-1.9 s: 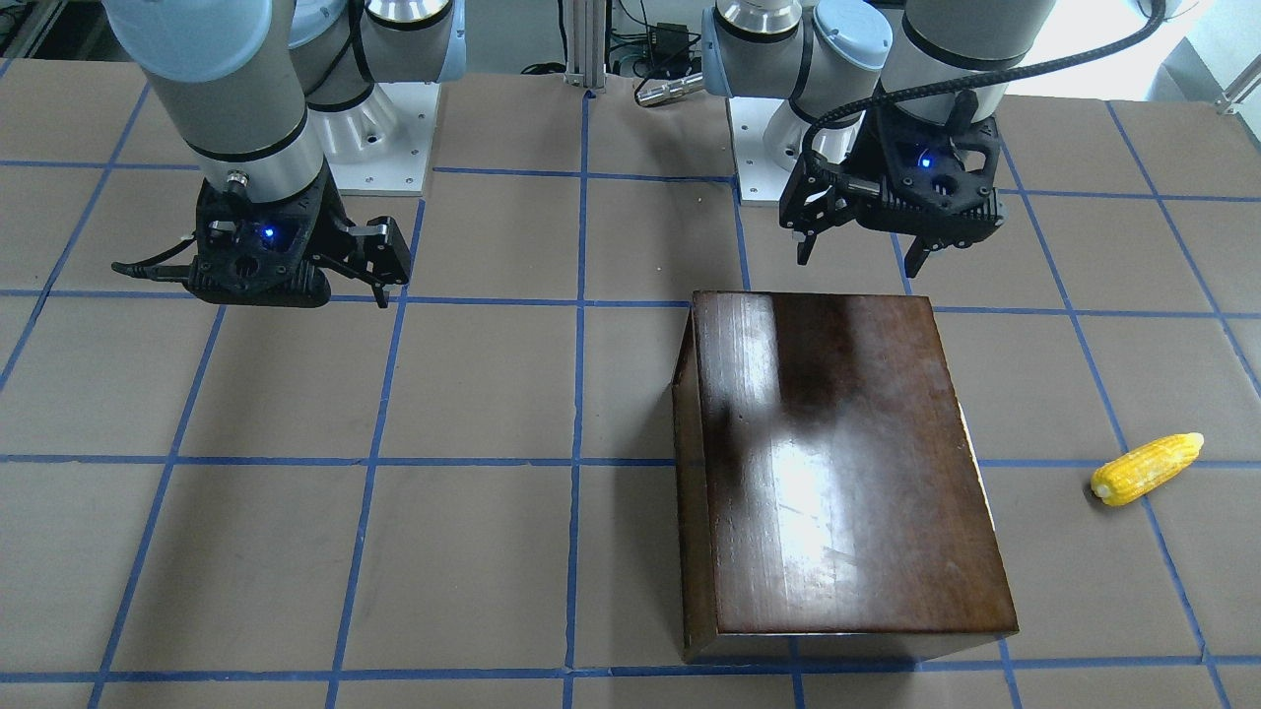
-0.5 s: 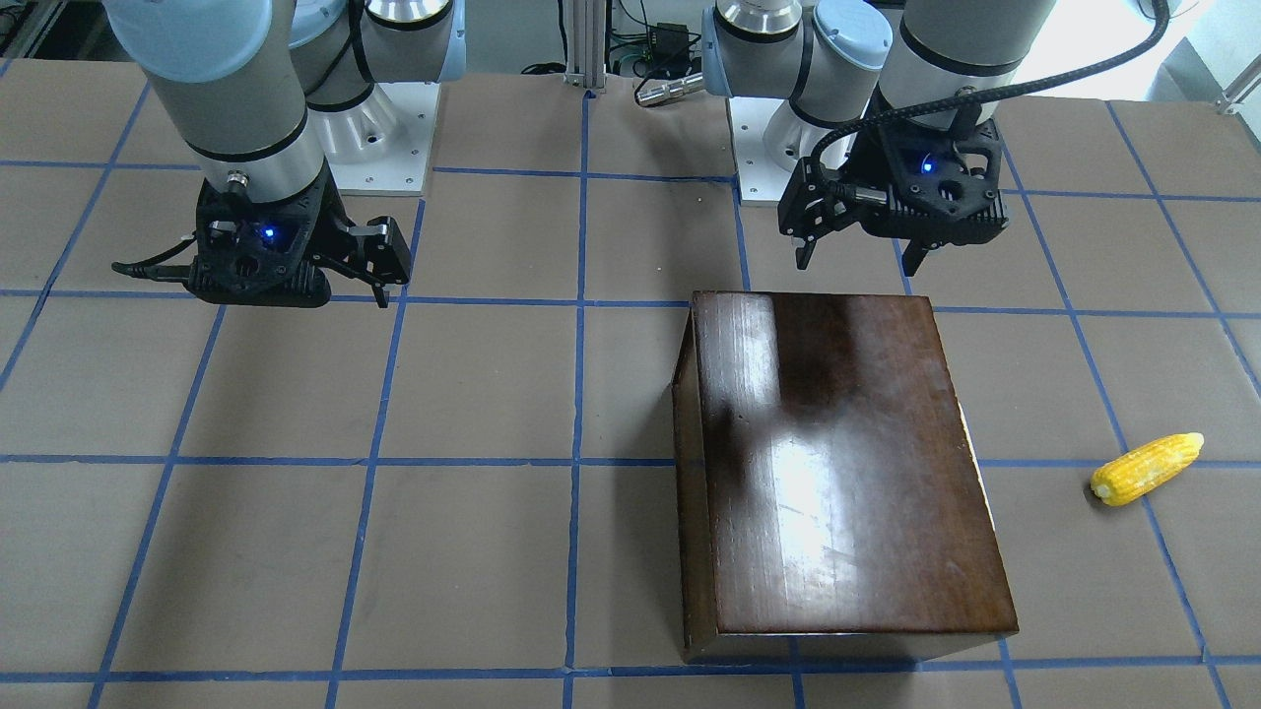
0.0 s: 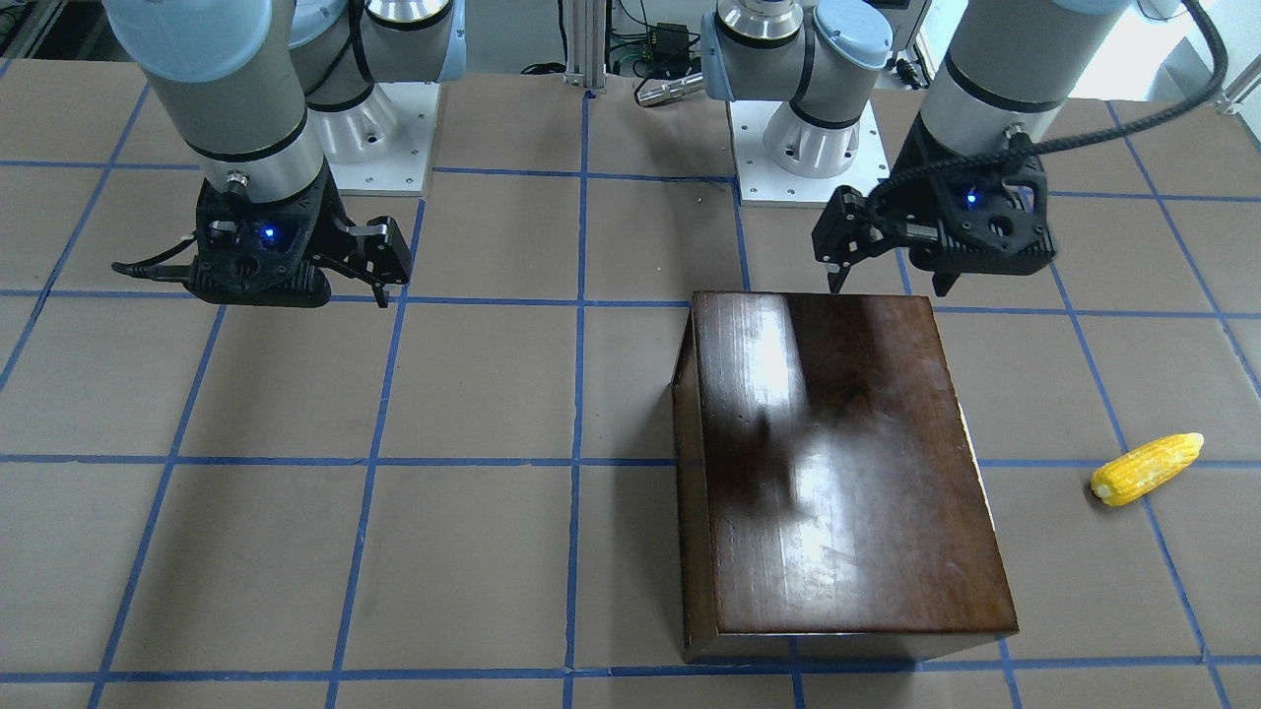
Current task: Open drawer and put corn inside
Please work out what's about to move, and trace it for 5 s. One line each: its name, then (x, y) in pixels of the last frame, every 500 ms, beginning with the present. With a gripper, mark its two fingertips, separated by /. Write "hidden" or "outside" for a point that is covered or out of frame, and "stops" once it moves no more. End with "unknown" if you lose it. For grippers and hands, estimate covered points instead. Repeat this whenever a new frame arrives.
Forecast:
robot's left gripper: (929, 291)/(833, 287) (1028, 328)/(937, 325) (1084, 375)/(1000, 370) (1071, 413)/(999, 407) (1047, 441)/(982, 433) (1036, 457)/(974, 449) (1027, 463)/(967, 454) (1019, 467)/(960, 457) (1016, 470)/(958, 458) stops

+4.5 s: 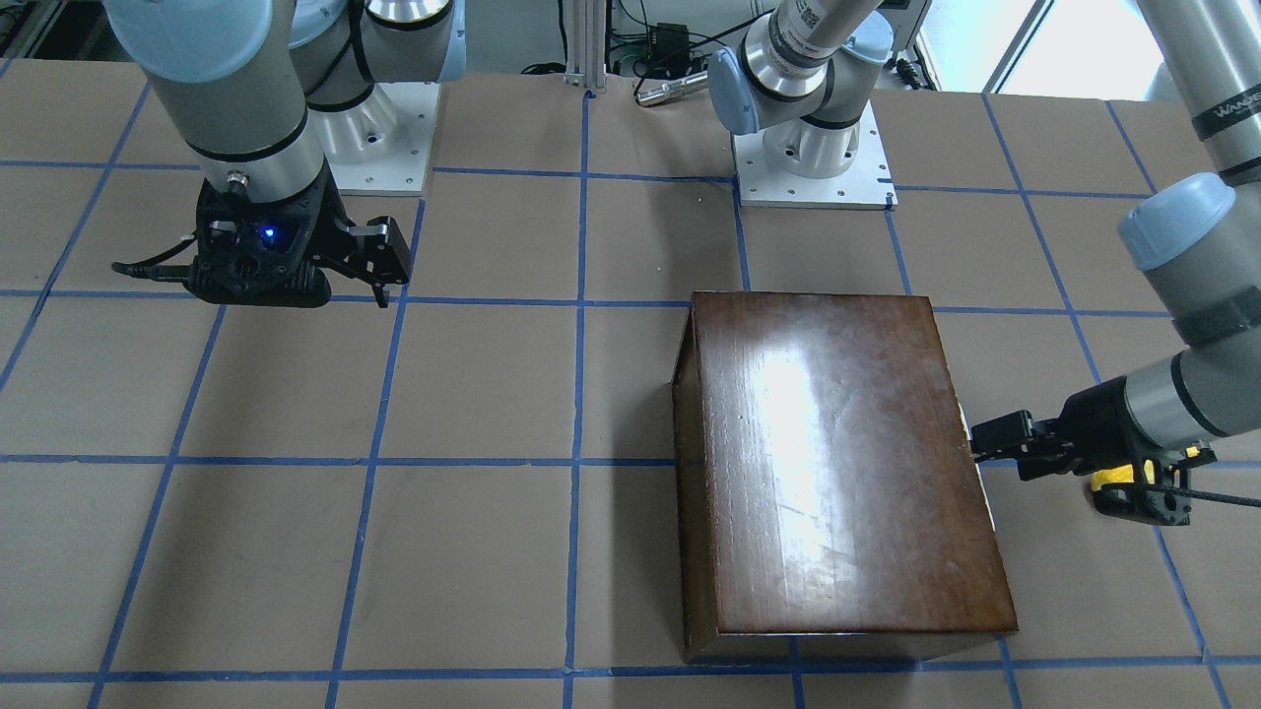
wooden drawer: (863, 469) (868, 469) (874, 469) (879, 469) (897, 469) (915, 469) (929, 469) (942, 469) (954, 469) (963, 469) (971, 469)
robot's left gripper: (1012, 472)/(954, 459) (1010, 475)/(952, 462) (1019, 477)/(961, 466) (1034, 478)/(977, 468) (1053, 476)/(996, 468) (1074, 471)/(1019, 464) (1081, 468)/(1027, 461) (1093, 466)/(1037, 460) (1108, 461)/(1050, 456) (1121, 460)/(1061, 456) (1129, 458)/(1068, 455)

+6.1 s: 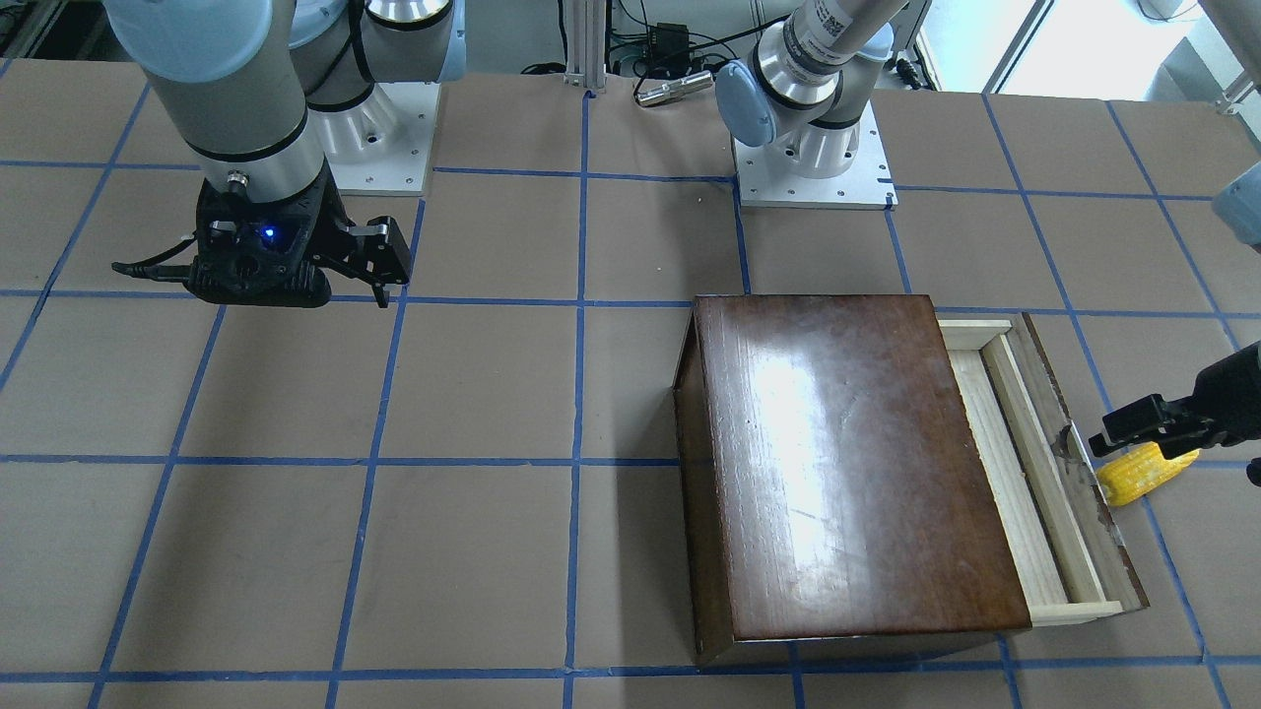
yellow corn cob: (1147, 469) (1147, 469) (1147, 469) (1147, 469) (1146, 472) (1145, 476) (1157, 480) (1172, 484) (1206, 476) (1234, 465) (1153, 439)
robot's left gripper: (1184, 449)/(1113, 442) (1224, 466)/(1145, 435) (1211, 481)/(1140, 438) (1195, 475)/(1130, 435) (1183, 484)/(1120, 443) (1167, 482)/(1120, 451) (1152, 476)/(1130, 461) (1172, 479)/(1152, 467) (1233, 476)/(1208, 465) (1232, 445)/(1205, 437) (1148, 412)/(1123, 410)

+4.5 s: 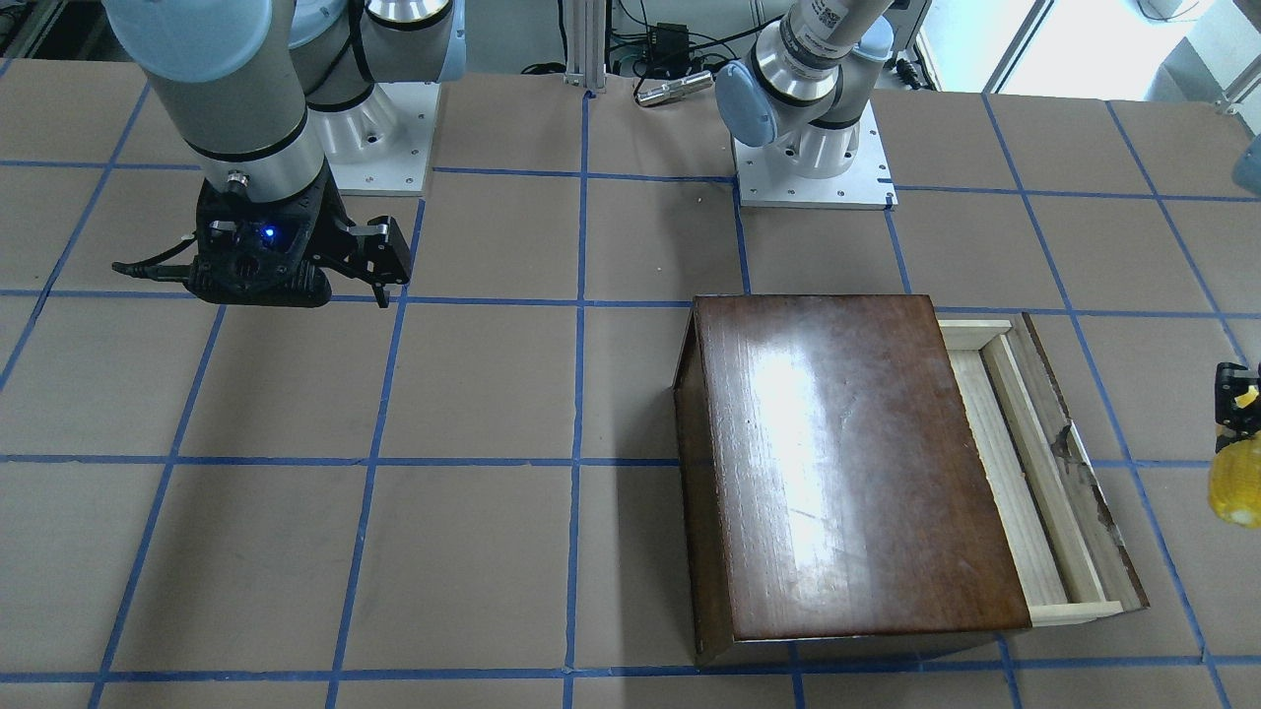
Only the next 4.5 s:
yellow corn cob: (1239, 467) (1158, 441) (1083, 418) (1056, 421) (1033, 425) (1025, 429) (1014, 428) (1003, 428) stops
robot's left gripper: (1236, 447)/(1209, 439) (1153, 412)/(1127, 410) (1071, 417)/(1049, 419) (1042, 422)/(1020, 423) (1025, 425)/(1004, 426) (1020, 429)/(997, 429) (1067, 418)/(989, 419) (1071, 366)/(981, 367) (957, 299)/(860, 297) (896, 250)/(799, 244)

